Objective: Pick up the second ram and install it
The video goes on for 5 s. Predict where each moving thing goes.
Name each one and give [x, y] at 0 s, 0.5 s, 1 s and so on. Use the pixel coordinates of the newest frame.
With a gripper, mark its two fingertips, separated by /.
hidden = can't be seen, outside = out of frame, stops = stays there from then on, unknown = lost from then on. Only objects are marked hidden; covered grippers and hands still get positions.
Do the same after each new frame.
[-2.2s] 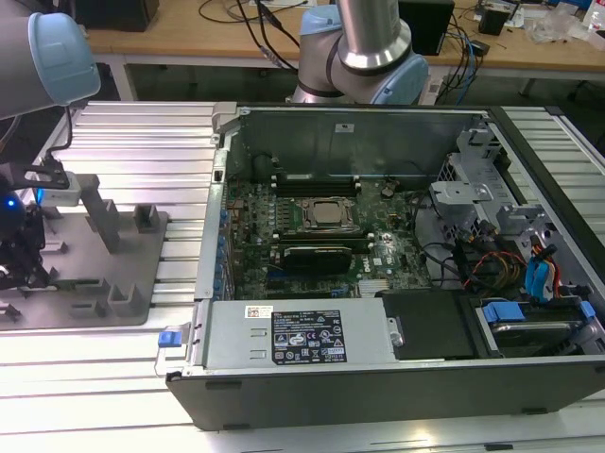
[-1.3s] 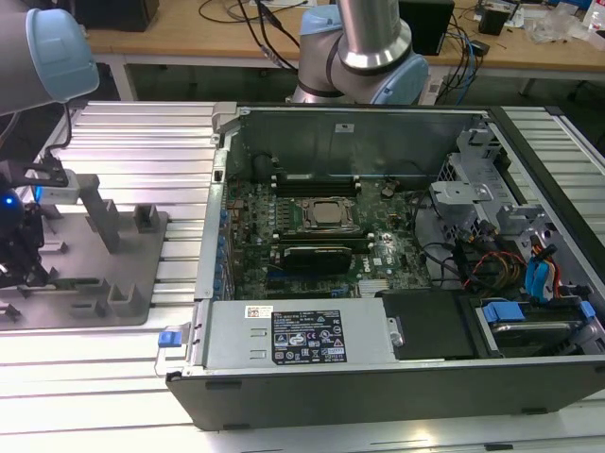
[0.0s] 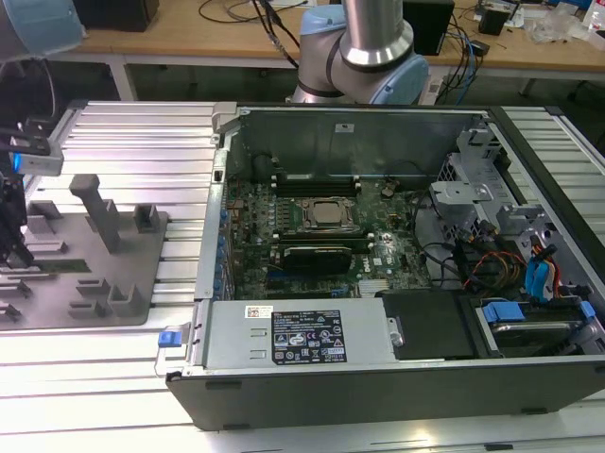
green RAM stick: [26, 267] [12, 251] [5, 240] [0, 229] [0, 218] [0, 207] [0, 196] [0, 175] [0, 161] hidden hidden
gripper: [13, 283]/[13, 283] [2, 270]/[2, 270] outside outside outside outside outside outside outside outside outside

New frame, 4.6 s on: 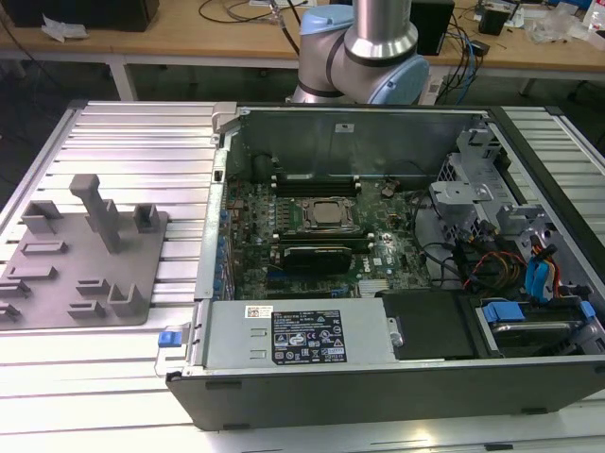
green RAM stick: hidden hidden [0, 123] [0, 123] [0, 123] [5, 124] [31, 125] [57, 125] [80, 128] [102, 131] [123, 134]
gripper: outside outside outside outside outside outside [4, 136]/[4, 136] [31, 136]/[31, 136] [66, 140]/[66, 140] [82, 143]/[82, 143] [103, 146]/[103, 146]

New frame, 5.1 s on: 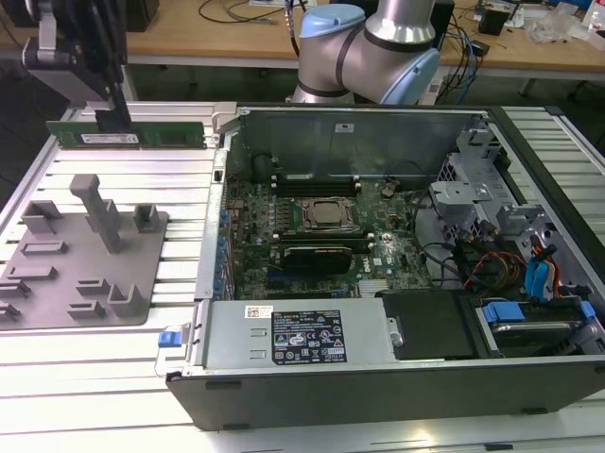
green RAM stick: [128, 135] [143, 137] [159, 138] [175, 140] [191, 144] [209, 150] [227, 156] [247, 162] [271, 165] [300, 168] [318, 170]
gripper: [109, 146]/[109, 146] [127, 148]/[127, 148] [139, 149]/[139, 149] [161, 152]/[161, 152] [181, 156]/[181, 156] [195, 163]/[195, 163] [211, 169]/[211, 169] [233, 173]/[233, 173] [258, 176]/[258, 176] [294, 178]/[294, 178] [308, 180]/[308, 180]

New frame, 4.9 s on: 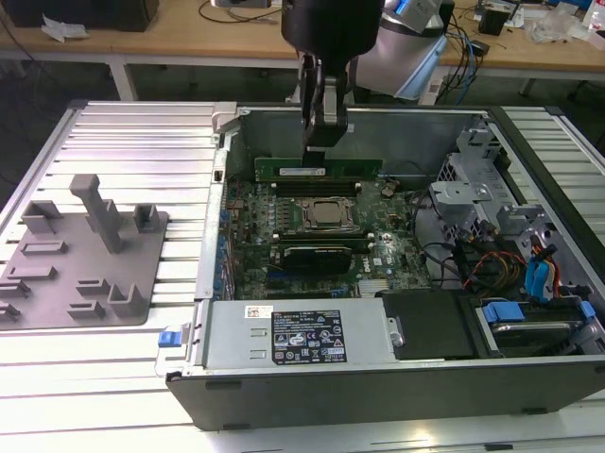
green RAM stick: [318, 170] [318, 169] [318, 169] [318, 169] [317, 171] [317, 172] [319, 176] [322, 179] [325, 183] [327, 187] [328, 191]
gripper: [308, 179]/[308, 179] [308, 179]/[308, 179] [307, 178]/[307, 178] [307, 177]/[307, 177] [307, 180]/[307, 180] [307, 180]/[307, 180] [307, 183]/[307, 183] [315, 190]/[315, 190] [317, 194]/[317, 194] [317, 197]/[317, 197] [317, 202]/[317, 202]

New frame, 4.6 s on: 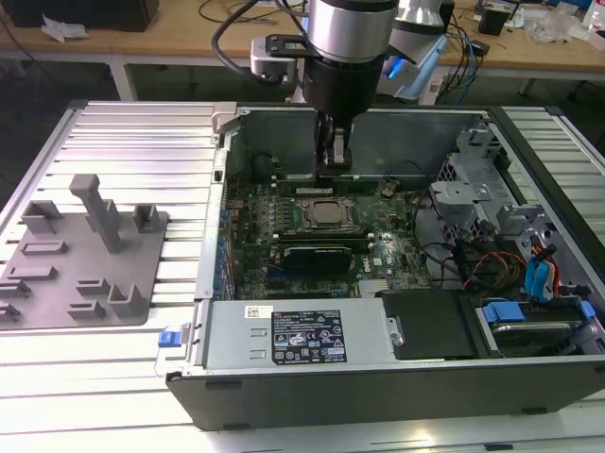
green RAM stick: [328, 188] [328, 192] [328, 196] [328, 200] [328, 204] [328, 204] [328, 204] [328, 205] [328, 206] stops
gripper: [317, 197]/[317, 197] [317, 202]/[317, 202] [317, 207]/[317, 207] [319, 212]/[319, 212] [318, 215]/[318, 215] [318, 215]/[318, 215] [318, 215]/[318, 215] [318, 215]/[318, 215] [318, 216]/[318, 216] stops

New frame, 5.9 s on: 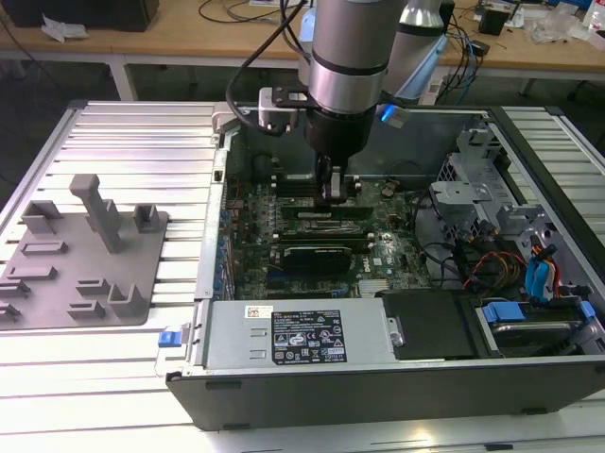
green RAM stick: [326, 213] [326, 214] [326, 215] [326, 216] [326, 217] [326, 218] [326, 219] [326, 221] [326, 223] stops
gripper: [316, 223]/[316, 223] [316, 224]/[316, 224] [316, 225]/[316, 225] [316, 226]/[316, 226] [316, 227]/[316, 227] [316, 227]/[316, 227] [316, 229]/[316, 229] [315, 230]/[315, 230] [315, 235]/[315, 235] stops

